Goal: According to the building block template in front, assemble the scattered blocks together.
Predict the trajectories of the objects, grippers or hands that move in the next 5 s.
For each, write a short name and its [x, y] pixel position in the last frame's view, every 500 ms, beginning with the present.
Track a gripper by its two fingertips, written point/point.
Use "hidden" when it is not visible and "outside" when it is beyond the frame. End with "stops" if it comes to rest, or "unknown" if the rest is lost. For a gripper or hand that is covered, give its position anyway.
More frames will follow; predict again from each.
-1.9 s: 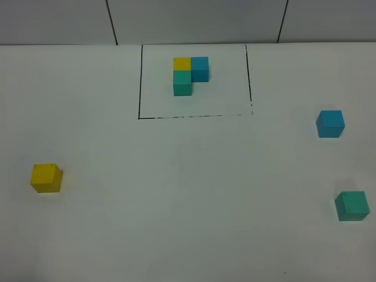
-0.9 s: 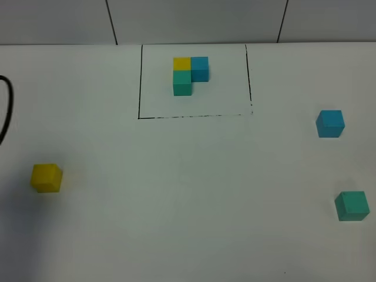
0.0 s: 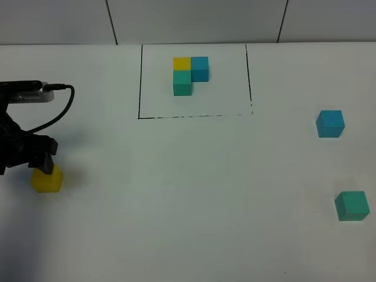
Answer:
yellow cube: [46, 178] [46, 178] [46, 178] [45, 176] [84, 162] [125, 147] [166, 132] [170, 131] stops
left gripper: [48, 173]/[1, 174] [61, 185]/[15, 185] [73, 185]/[28, 183] [59, 183]/[29, 178] [91, 172]/[73, 161] [125, 160]/[119, 144] [159, 148]/[164, 127] [165, 150]/[170, 127] [167, 147]/[171, 124] [157, 123]/[162, 103] [99, 91]/[109, 80]

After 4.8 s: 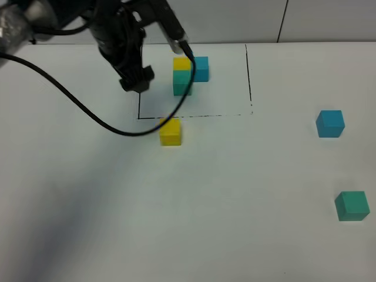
left gripper: [138, 92]/[145, 77] [39, 90]/[55, 84] outside outside outside outside outside outside outside outside outside

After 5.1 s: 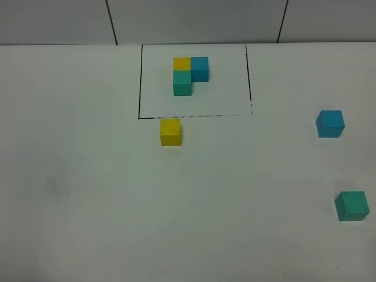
blue cube: [330, 124] [330, 124] [330, 124] [330, 124] [330, 124] [330, 124] [330, 124] [331, 124] [305, 122] [266, 120] [207, 124]
right gripper: outside outside outside outside [332, 134]/[371, 128] [310, 132]/[358, 125] [309, 132]/[354, 127] [314, 134]/[352, 130] [296, 137]/[318, 126] [266, 141]/[271, 119] [214, 142]/[213, 120]

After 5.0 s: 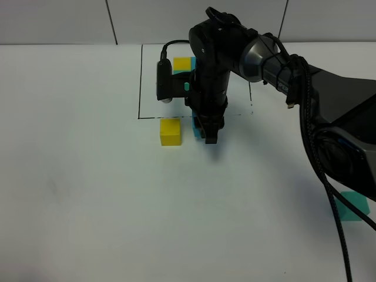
blue cube: [203, 125] [199, 127] [196, 130] stops
right gripper: [210, 142]/[208, 120] [207, 144]/[205, 122] [203, 146]/[201, 124] [199, 149]/[198, 126] [200, 149]/[199, 126] [210, 149]/[213, 128] [250, 162]/[270, 146] [289, 175]/[328, 165] [323, 188]/[375, 183] [328, 205]/[375, 201] [333, 216]/[374, 214]

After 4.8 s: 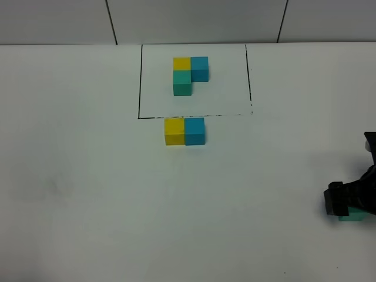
green cube: [352, 206] [353, 207] [348, 204] [300, 188] [216, 170] [186, 165] [181, 160] [176, 155] [173, 155] [177, 152] [176, 151]
right gripper: [331, 214]/[375, 212] [335, 218]/[372, 216] [331, 218]/[362, 216] [283, 202]/[313, 203] [201, 183]/[229, 184] [173, 179]/[200, 179] [168, 174]/[195, 173] [163, 168]/[189, 167] [162, 169]/[186, 168] [165, 167]/[189, 166] [164, 167]/[188, 165]

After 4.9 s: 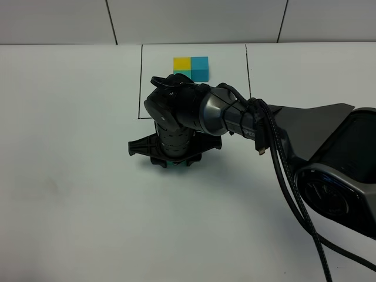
right gripper: [164, 167]/[189, 166] [162, 165]/[186, 164] [162, 165]/[186, 164] [162, 165]/[186, 164] [154, 161]/[191, 159] [159, 150]/[214, 146] [220, 143]/[278, 139] [301, 139]/[356, 139] [332, 127]/[375, 127] outside outside

